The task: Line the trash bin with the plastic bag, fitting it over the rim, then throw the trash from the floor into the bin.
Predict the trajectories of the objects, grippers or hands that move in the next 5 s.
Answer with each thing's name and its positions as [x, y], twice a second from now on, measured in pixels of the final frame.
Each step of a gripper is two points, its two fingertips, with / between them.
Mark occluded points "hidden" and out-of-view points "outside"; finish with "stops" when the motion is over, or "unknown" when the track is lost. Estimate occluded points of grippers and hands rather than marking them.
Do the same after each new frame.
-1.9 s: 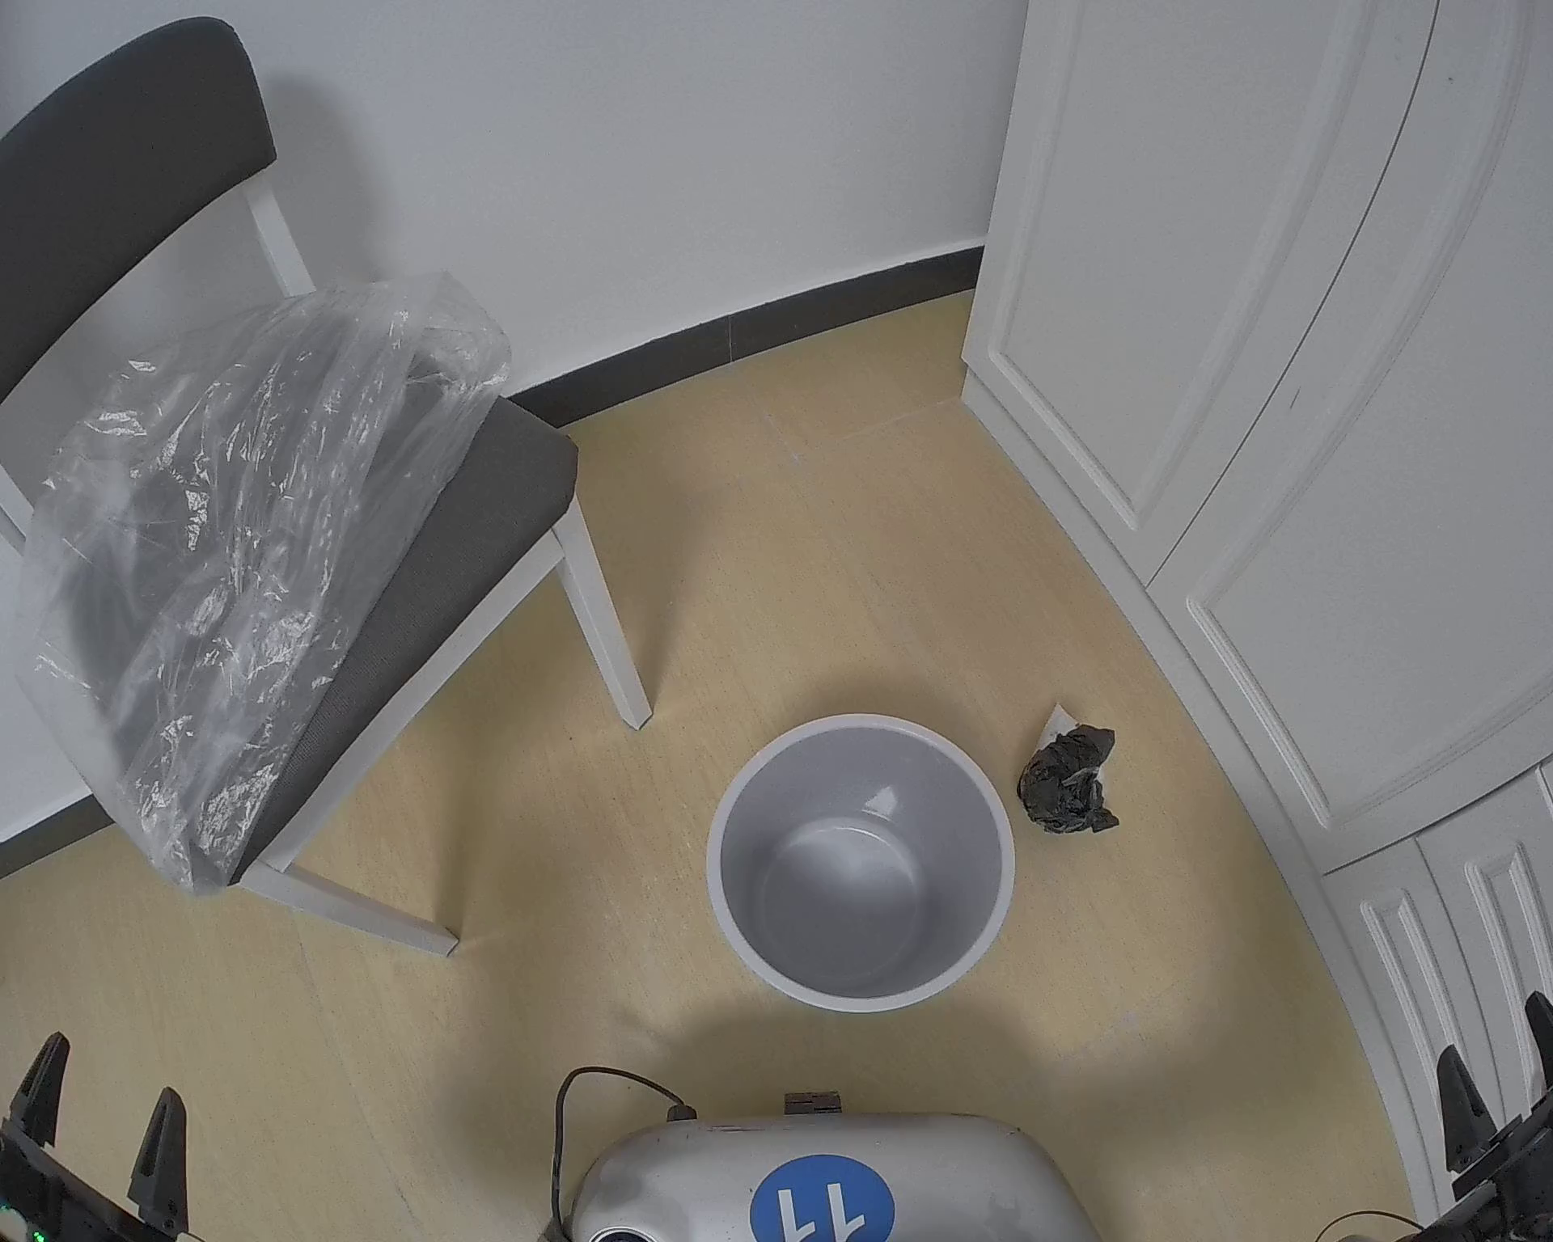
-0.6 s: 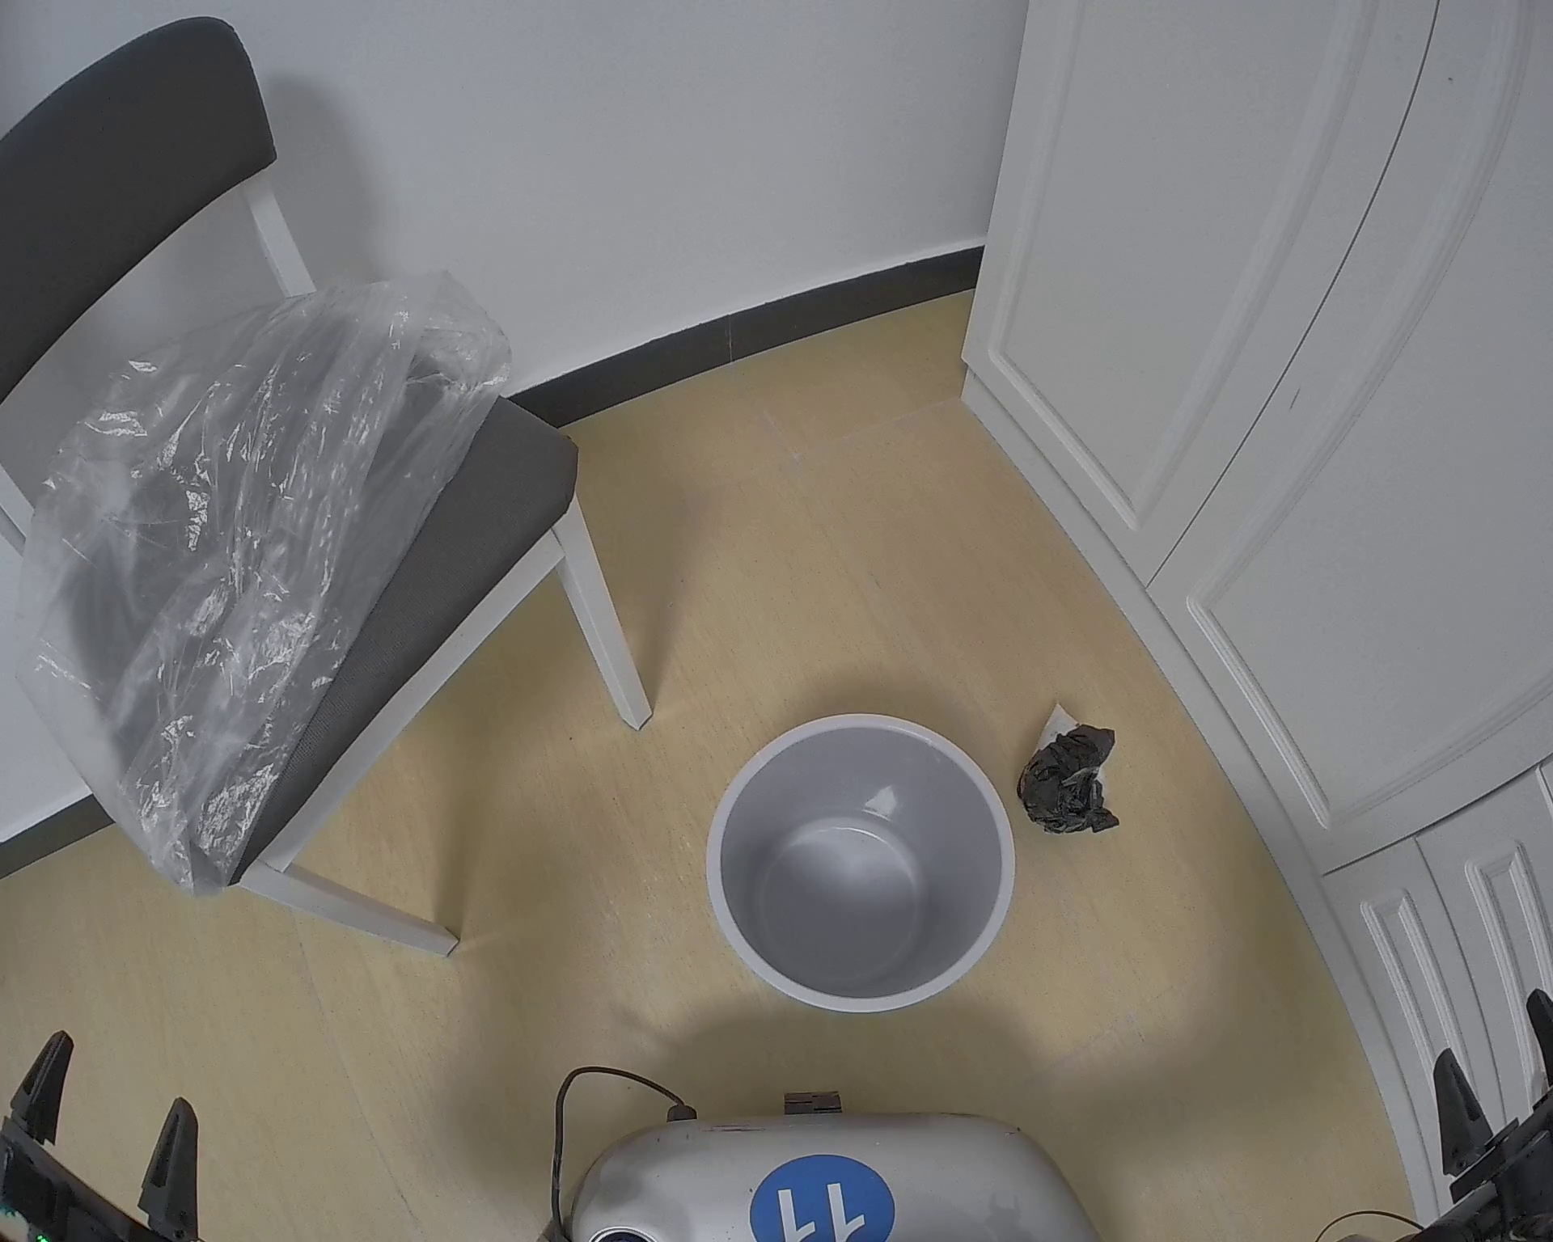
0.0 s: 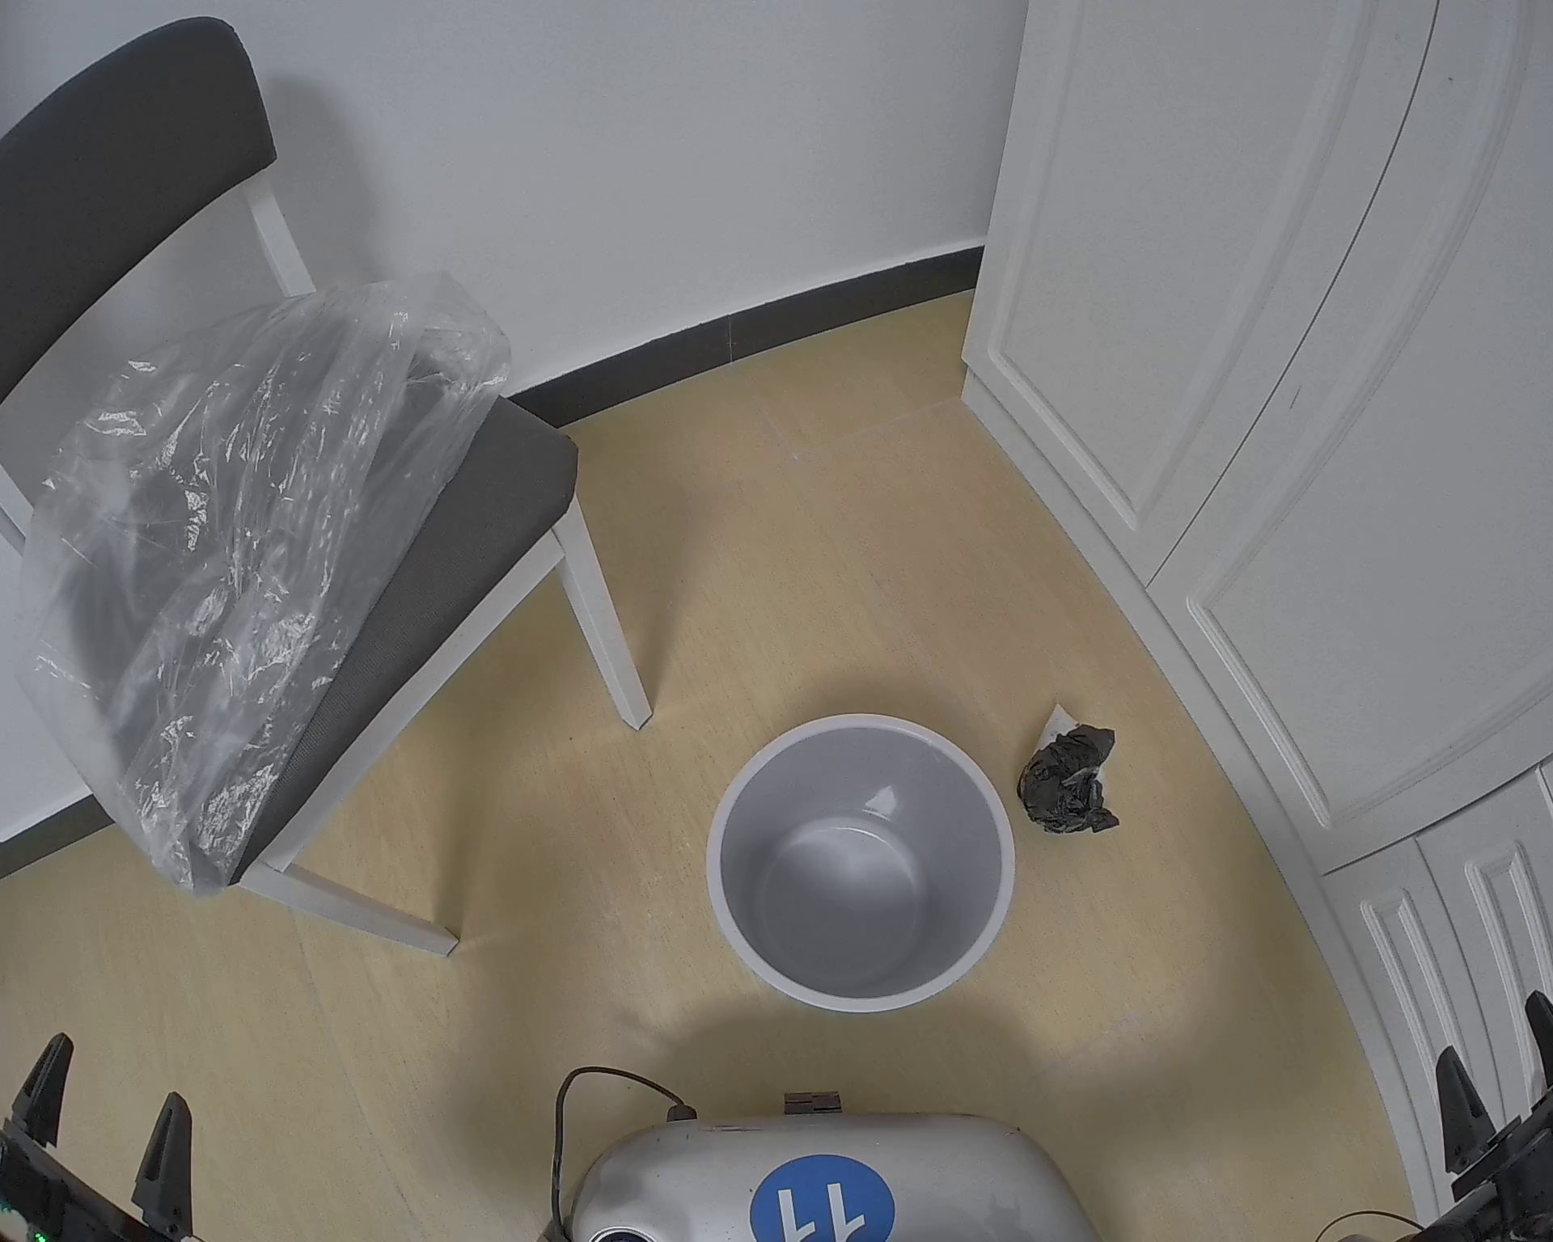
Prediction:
robot's left gripper: [72, 1042]/[180, 1097] [66, 1042]/[171, 1090] [19, 989]/[97, 1033] [53, 1016]/[175, 1094] [11, 931]/[149, 1044] [22, 773]/[147, 906] [99, 752]/[212, 889] [116, 733]/[227, 858] [122, 723]/[228, 841] [80, 707]/[182, 816] [10, 716]/[117, 822]
robot's right gripper: [1450, 1052]/[1532, 1000] [1452, 1050]/[1534, 998] [1452, 1049]/[1534, 997] [1506, 1005]/outside [1526, 802]/outside [1469, 791]/outside [1446, 824]/[1535, 769] [1433, 847]/[1525, 785] [1431, 852]/[1523, 786] [1429, 863]/[1520, 791] [1419, 876]/[1510, 802]

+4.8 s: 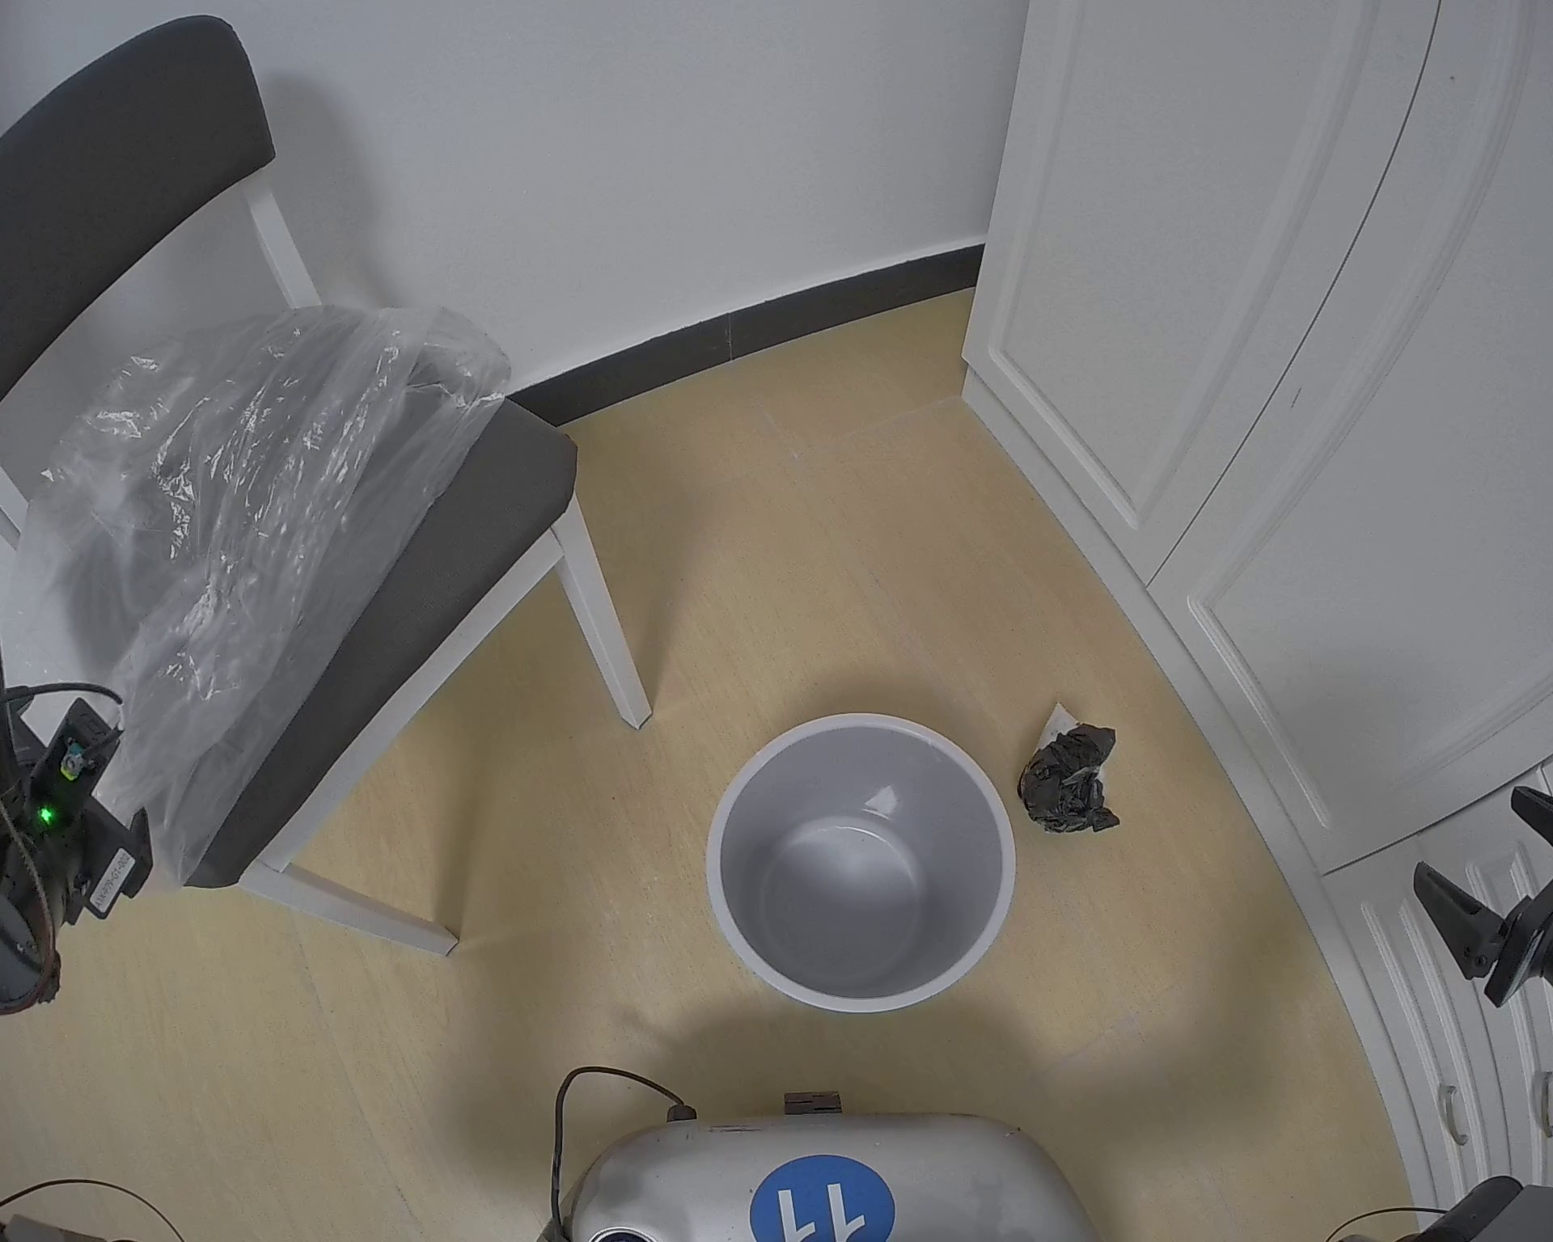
clear plastic bag: [238, 563] [232, 561] [230, 557] [233, 547] [237, 538] [255, 519] [275, 501] [288, 494] [302, 496] [325, 529] [365, 598]
robot's left gripper: [30, 707]/[134, 816] [1, 707]/[109, 809] outside/[96, 762] [35, 705]/[44, 711] [51, 677]/[58, 681] [110, 664]/[118, 666] [184, 653]/[191, 653] [199, 566]/[205, 565] [192, 566]/[198, 566] [236, 612]/[242, 615] [211, 688]/[215, 696]
robot's right gripper: [1425, 869]/[1516, 797] [1415, 883]/[1506, 808] [1415, 883]/[1506, 807] [1417, 878]/[1507, 803] [1414, 862]/[1503, 786] [1413, 762]/[1475, 742] [1352, 680]/[1416, 713] [1248, 661]/[1335, 693] [1236, 690]/[1332, 707] [1240, 689]/[1339, 692] [1225, 706]/[1325, 701]

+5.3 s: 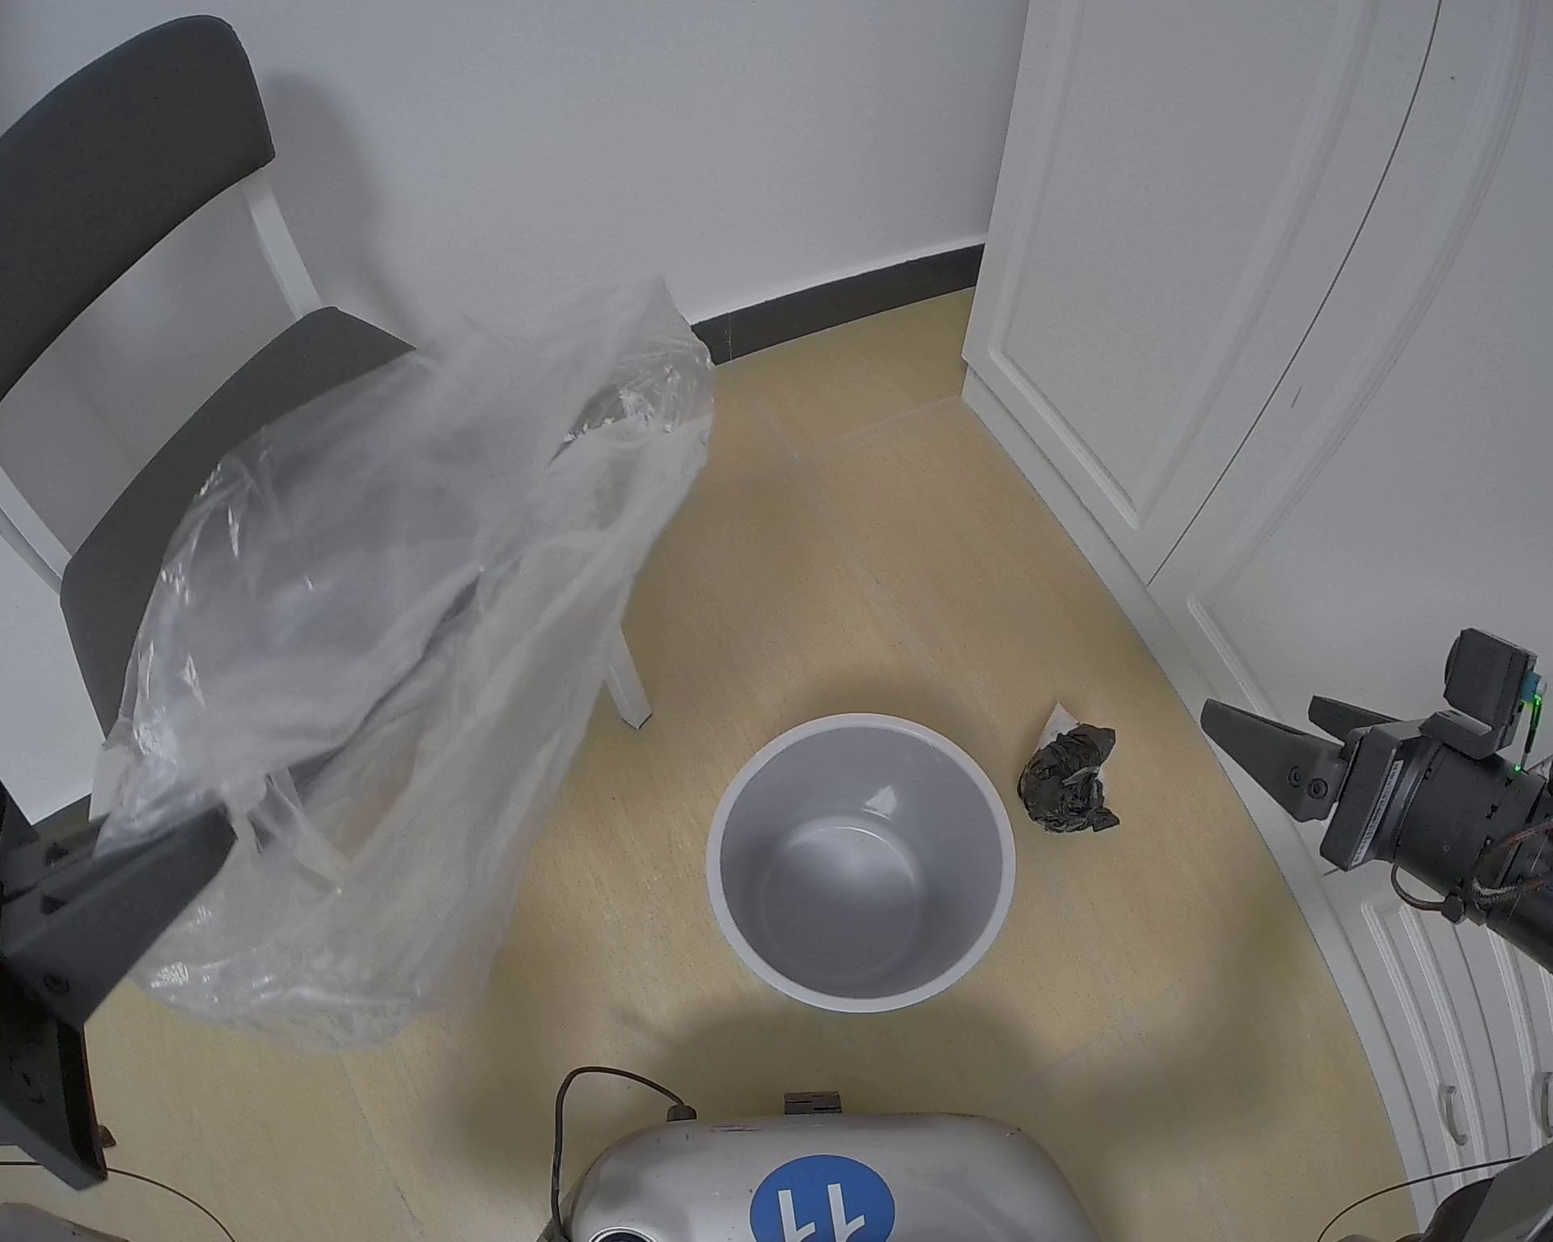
clear plastic bag: [400, 665] [490, 837] [520, 926] [551, 1015] [513, 1042] [473, 1014] [483, 982] [502, 999] [509, 1040] [513, 1069] [497, 1057]
robot's left gripper: [228, 819]/[231, 833] [281, 1042]/[283, 1062] [278, 1082]/[280, 1103] [260, 1083]/[262, 1104] [219, 1089]/[219, 1111] [203, 1126]/[204, 1149] [208, 1128]/[209, 1151] [239, 1145]/[240, 1167] [226, 1139]/[226, 1161] [224, 1141]/[224, 1163] [210, 1134]/[210, 1156]
robot's right gripper: [1212, 713]/[1314, 707] [1184, 737]/[1288, 728] [1104, 858]/[1218, 819] [1008, 1009]/[1124, 950] [963, 1013]/[1083, 970] [904, 953]/[1020, 920] [891, 884]/[1005, 862] [952, 877]/[1063, 842] [865, 946]/[981, 907] [800, 1015]/[912, 969] [812, 1010]/[924, 964]

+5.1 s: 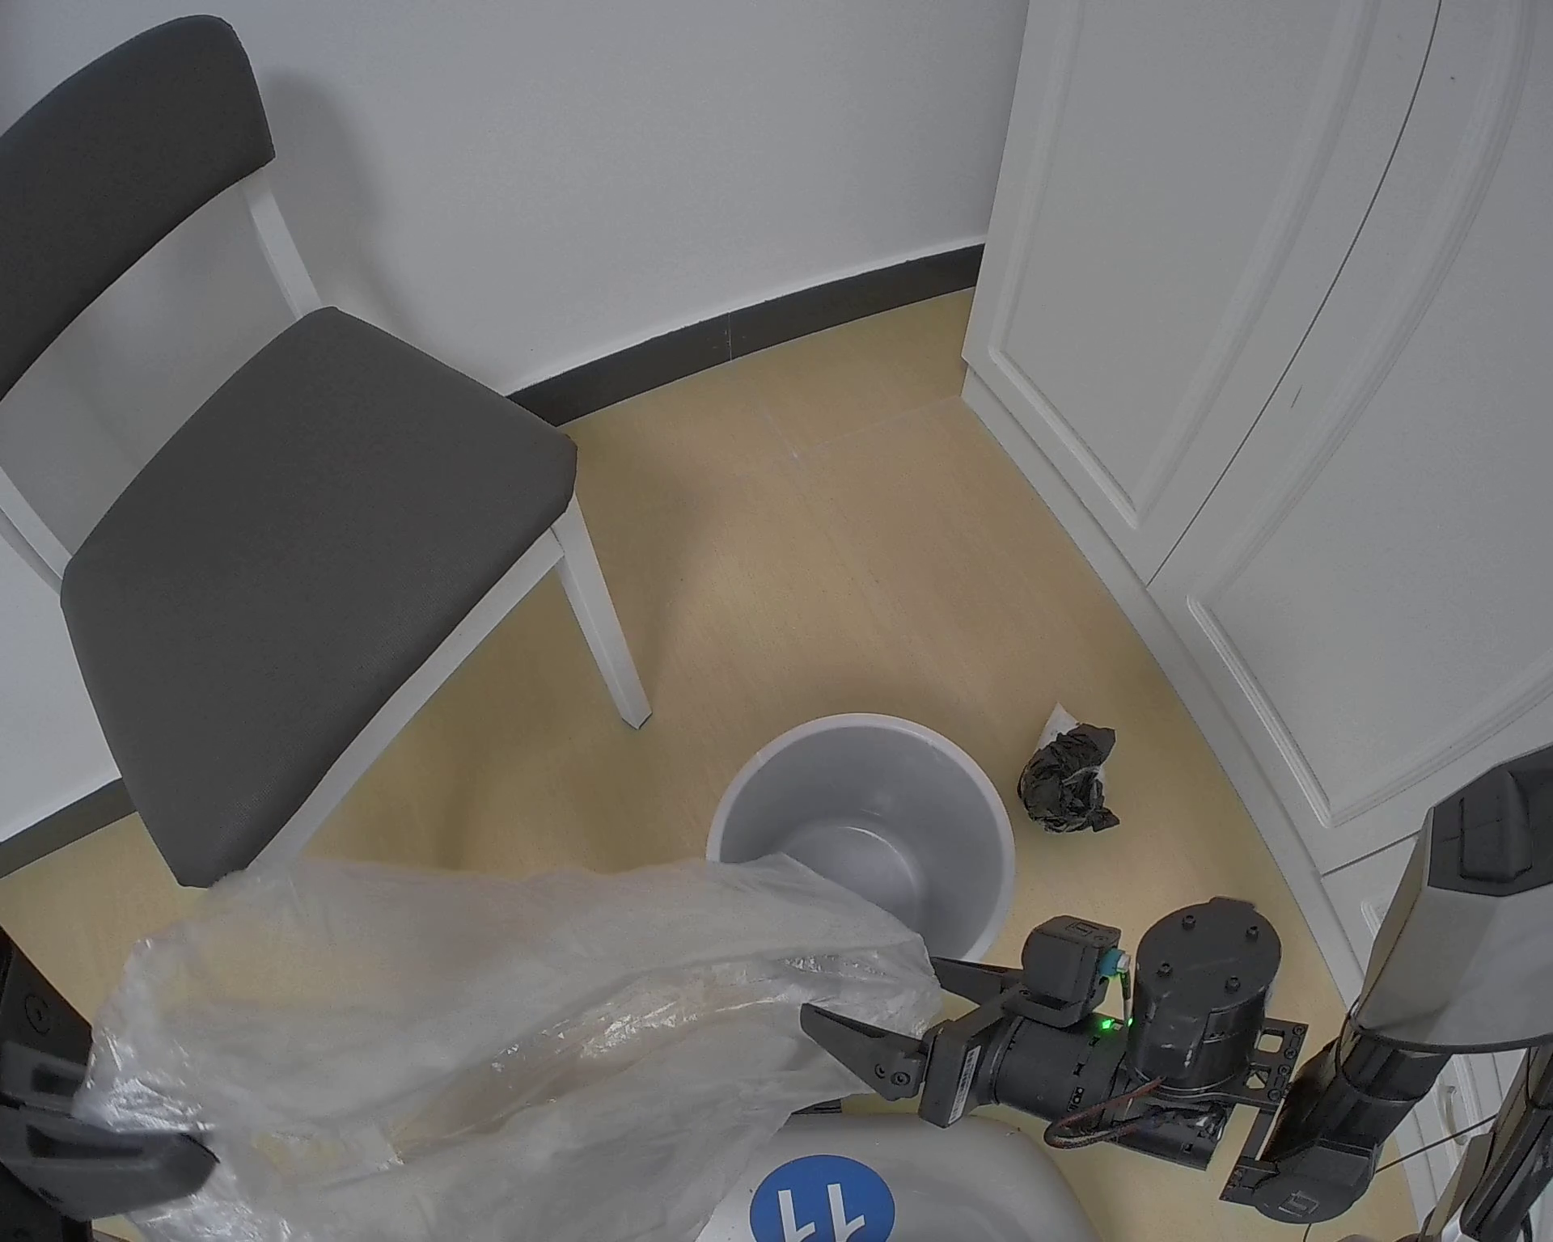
clear plastic bag: [493, 1053] [487, 1059] [489, 1054] [493, 1047] [497, 1040] [535, 1023] [645, 985] [770, 948] [812, 910] [829, 930] [838, 957]
robot's left gripper: [208, 1133]/[208, 1155] [205, 1133]/[205, 1155] [212, 1135]/[212, 1158] [232, 1144]/[232, 1166] [235, 1147]/[236, 1169] [250, 1154]/[250, 1176] [326, 1128]/[328, 1148] [418, 1054]/[425, 1065] [436, 989]/[445, 996] [384, 937]/[392, 943] [367, 922]/[375, 928]
robot's right gripper: [810, 1015]/[922, 967] [794, 1027]/[905, 981] [787, 1022]/[898, 985] [777, 986]/[889, 959] [813, 971]/[856, 962] [859, 919]/[865, 918] [970, 903]/[977, 901] [1087, 788]/[1093, 786] [1166, 760]/[1172, 756] [1241, 846]/[1247, 840] [1268, 859]/[1274, 853]

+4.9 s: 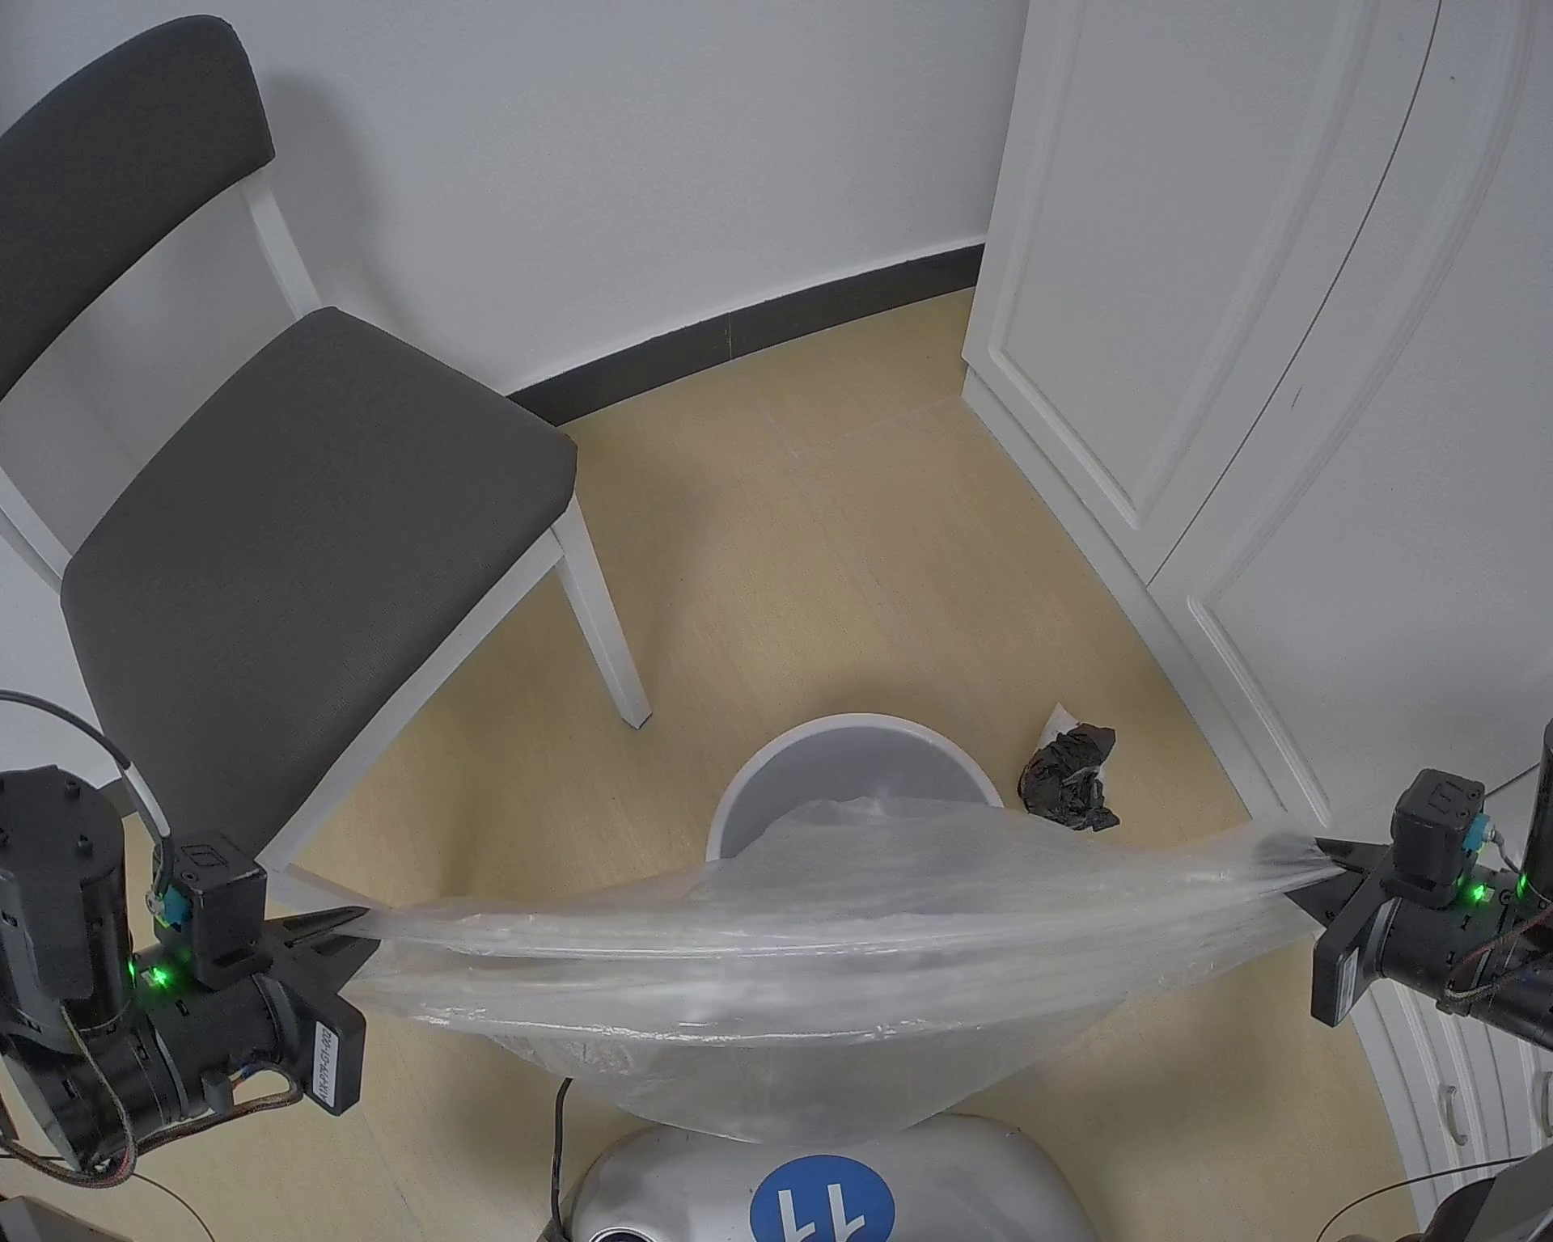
clear plastic bag: [837, 958] [840, 951] [842, 936] [842, 914] [841, 874] [820, 863] [820, 905] [838, 910] [876, 898] [905, 891] [902, 875]
robot's left gripper: [369, 924]/[377, 930] [359, 915]/[367, 921] [350, 873]/[359, 878] [411, 848]/[420, 854] [548, 860]/[558, 866] [708, 879]/[719, 884] [759, 914]/[769, 918] [766, 826]/[775, 828] [879, 792]/[887, 793] [995, 779]/[1004, 780] [927, 773]/[935, 772]
robot's right gripper: [1267, 854]/[1272, 848] [1282, 868]/[1287, 861] [1298, 870]/[1303, 864] [1262, 881]/[1268, 875] [1136, 845]/[1143, 838] [1000, 916]/[1008, 911] [989, 972]/[996, 966] [1038, 919]/[1045, 914] [1086, 902]/[1093, 897] [1083, 935]/[1089, 929] [1038, 943]/[1044, 939]

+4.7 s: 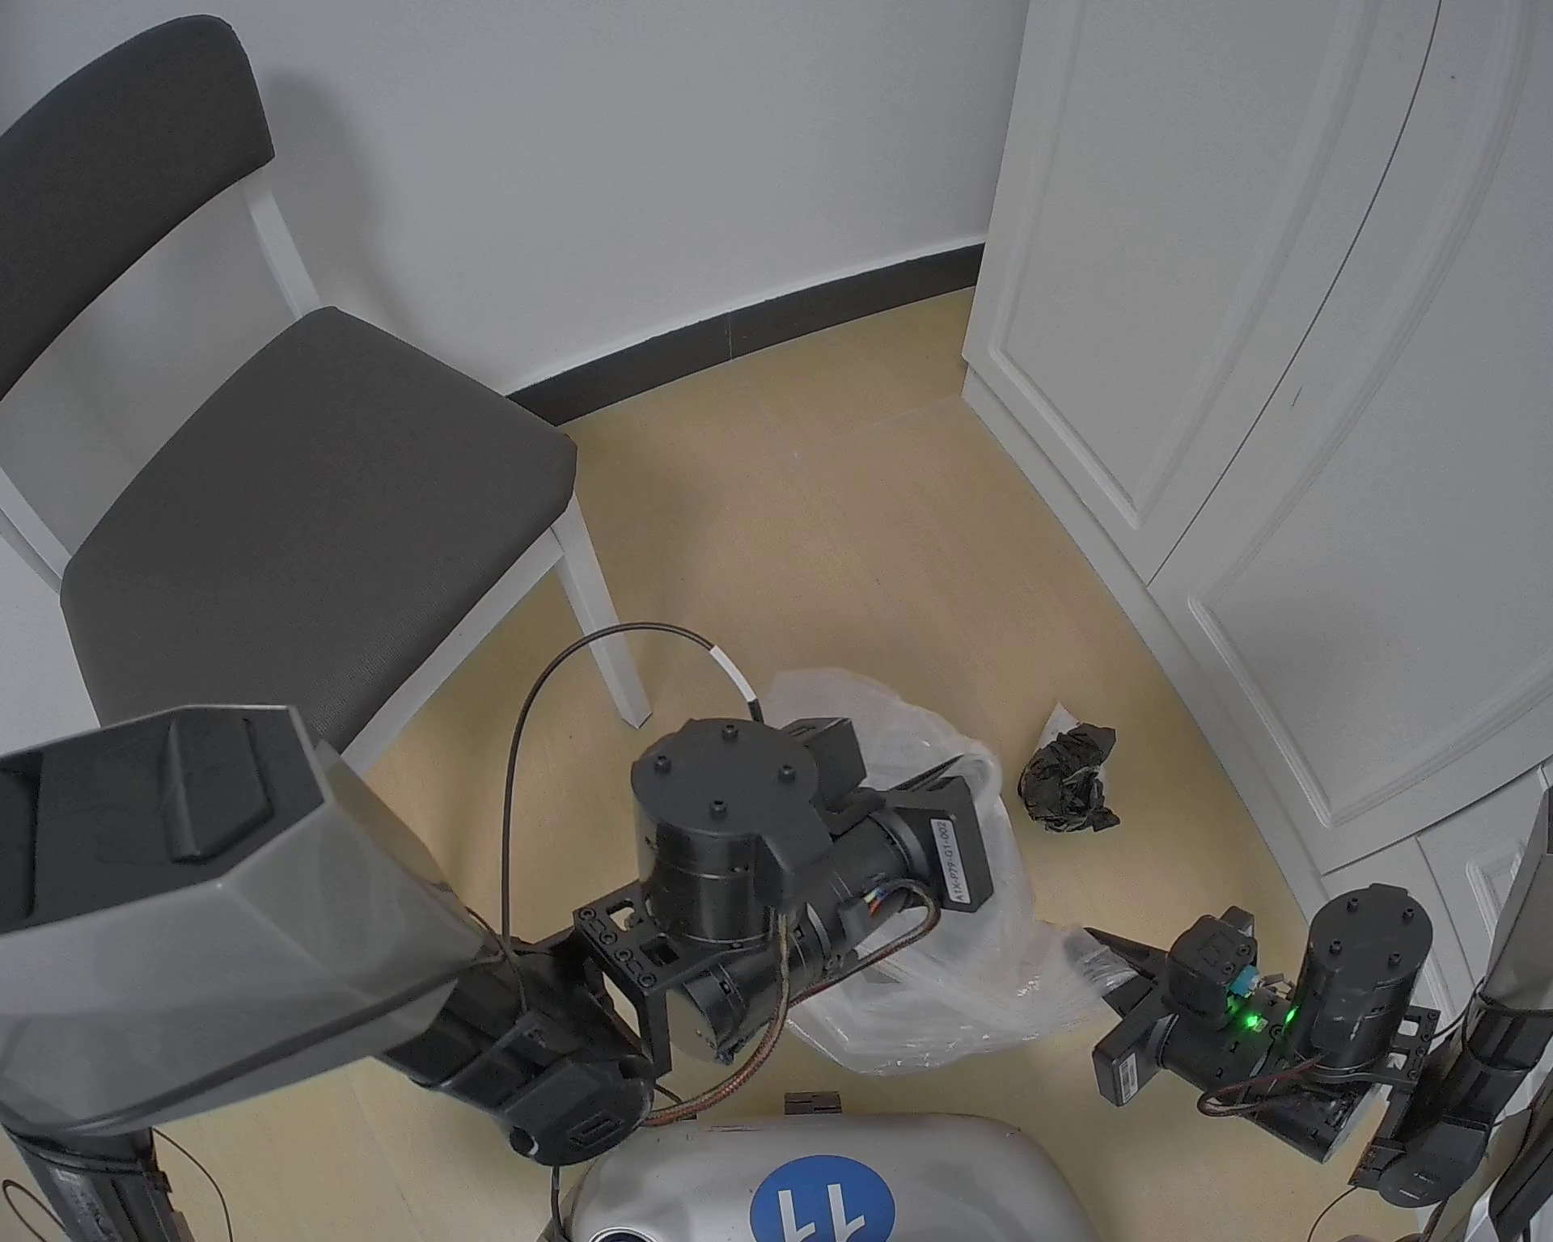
clear plastic bag: [912, 888] [895, 867] [878, 846] [870, 834] [891, 856] [885, 864] [895, 868] [905, 872] [921, 874] [923, 866] [913, 855]
robot's left gripper: [966, 773]/[974, 773] [919, 743]/[925, 742] [907, 662]/[914, 660] [936, 683]/[943, 682] [999, 765]/[1006, 765] [990, 794]/[996, 793] [968, 805]/[973, 804] [940, 706]/[947, 705] [832, 701]/[838, 699] [788, 806]/[794, 805] [812, 750]/[818, 749]
robot's right gripper: [1072, 945]/[1078, 939] [1012, 928]/[1018, 924] [963, 813]/[969, 812] [973, 816]/[979, 816] [1073, 825]/[1078, 824] [1046, 878]/[1052, 875] [1026, 900]/[1032, 897] [1089, 926]/[1094, 922] [1178, 872]/[1183, 869] [1185, 808]/[1189, 805] [1139, 735]/[1143, 735]

